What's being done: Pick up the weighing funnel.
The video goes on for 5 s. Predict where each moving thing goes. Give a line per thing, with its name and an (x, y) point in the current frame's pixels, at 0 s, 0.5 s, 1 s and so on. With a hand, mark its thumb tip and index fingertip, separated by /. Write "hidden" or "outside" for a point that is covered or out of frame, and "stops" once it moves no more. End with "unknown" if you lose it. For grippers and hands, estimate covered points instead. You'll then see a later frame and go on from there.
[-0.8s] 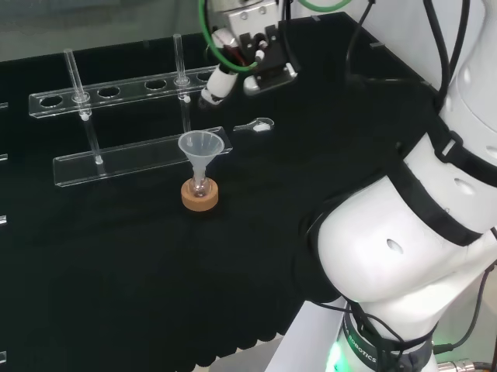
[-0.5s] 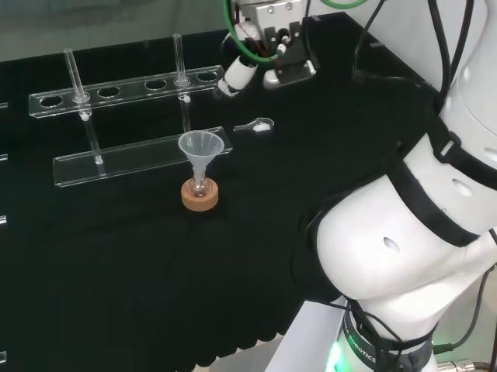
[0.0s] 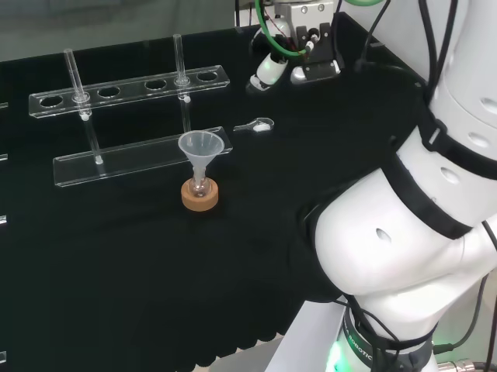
five-fingered robot hand: (251, 90)/(254, 56) (266, 91)/(269, 63) (268, 101)/(268, 74) (271, 111)/(268, 85) (268, 121)/(266, 94) (265, 127)/(264, 101) (263, 130)/(261, 106) (259, 132)/(258, 110) (258, 133)/(257, 112) stops

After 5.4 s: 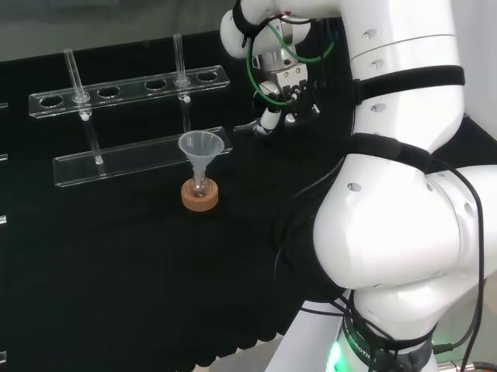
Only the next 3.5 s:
glass weighing funnel with white powder: (257, 125) (257, 124) (257, 124) (256, 123) (257, 121) (262, 114) (268, 107) (270, 100)
five-fingered robot hand: (258, 133)/(259, 115) (258, 133)/(259, 116) (258, 132)/(259, 116) (258, 132)/(259, 116) (259, 129)/(261, 114) (264, 122)/(267, 107) (270, 115)/(274, 100) (272, 108)/(276, 93)

